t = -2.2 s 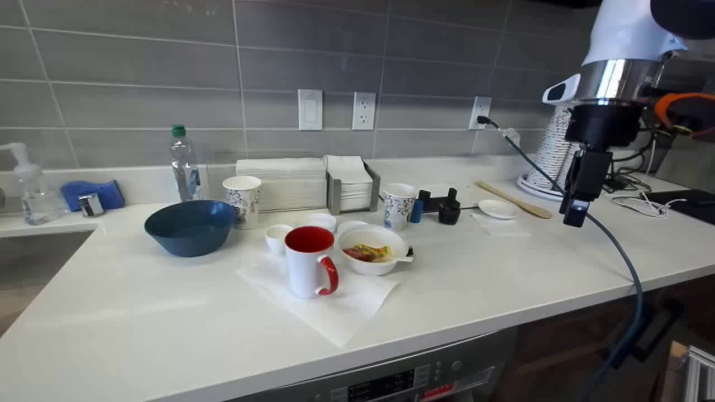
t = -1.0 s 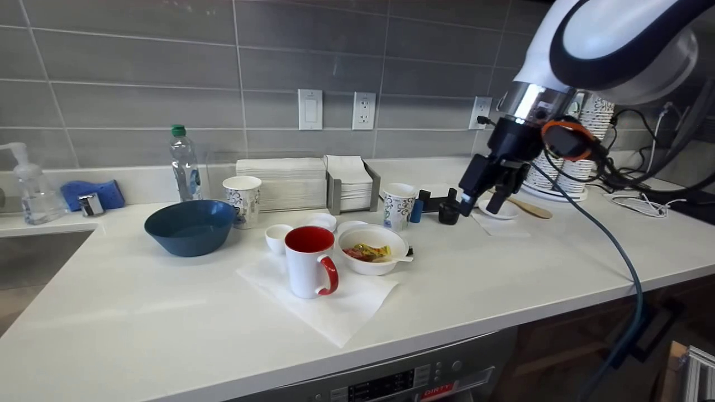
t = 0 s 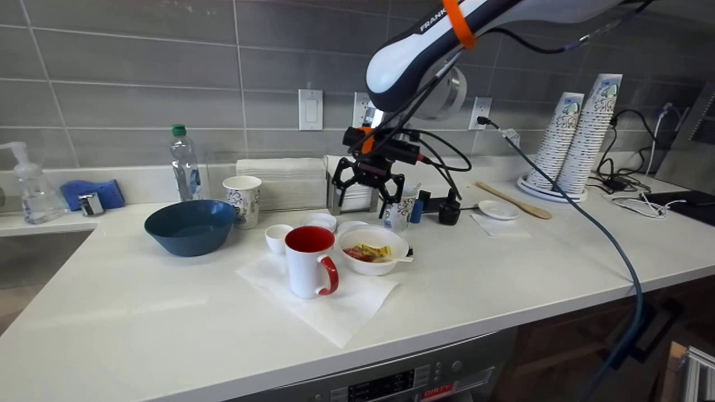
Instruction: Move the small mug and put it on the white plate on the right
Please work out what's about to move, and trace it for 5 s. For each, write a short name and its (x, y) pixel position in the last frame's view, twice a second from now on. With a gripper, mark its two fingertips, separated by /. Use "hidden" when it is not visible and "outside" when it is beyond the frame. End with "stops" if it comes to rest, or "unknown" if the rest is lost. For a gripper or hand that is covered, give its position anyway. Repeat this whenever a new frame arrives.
small white mug: (279, 238) (279, 238) (279, 238) (279, 238) (279, 238) (279, 238) (279, 238) (279, 238) (278, 237) (276, 234) (277, 219)
gripper: (380, 217)/(343, 206) (342, 219)/(308, 204) (342, 219)/(308, 204) (336, 230)/(303, 215) (321, 232)/(289, 218) (314, 230)/(284, 216) (302, 242)/(284, 233) (297, 236)/(280, 228) (295, 237)/(283, 232) (290, 237)/(286, 235) (284, 220)/(280, 218)

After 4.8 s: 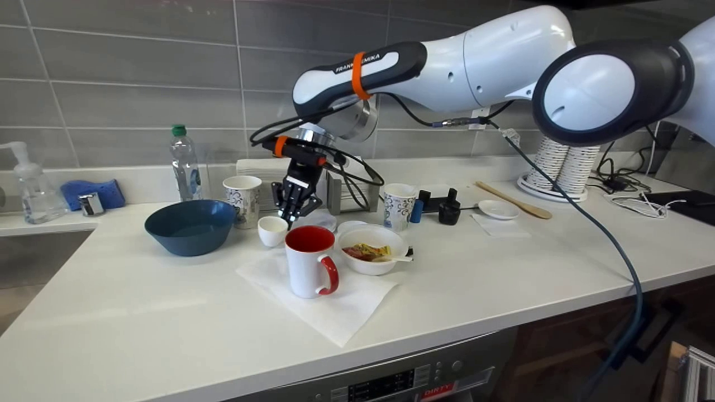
small white mug: (274, 230) (283, 201) (292, 172) (311, 171) (374, 178) (462, 183) (520, 182) (526, 182) (526, 176) (518, 181) (506, 186)
gripper: (287, 231)/(283, 229) (289, 193)/(286, 192) (308, 175)/(306, 173) (322, 177)/(321, 175) (380, 184)/(379, 182) (477, 186)/(474, 184) (547, 183)/(543, 181) (547, 184)/(543, 182) (547, 179)/(545, 177) (534, 188)/(534, 187) (518, 194)/(519, 193)

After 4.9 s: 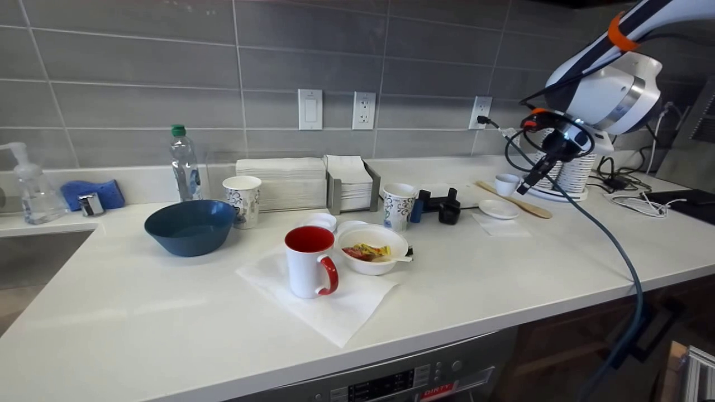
small white mug: (507, 184) (504, 191) (503, 199) (502, 202) stops
gripper: (521, 193)/(522, 192) (515, 199)/(516, 198) (514, 208)/(516, 207) (512, 211)/(514, 211) (512, 211)/(514, 210) (511, 211)/(513, 210) (510, 212)/(512, 211) (508, 214)/(512, 212) (504, 215)/(515, 210) (508, 212)/(521, 203) (524, 201)/(530, 189)

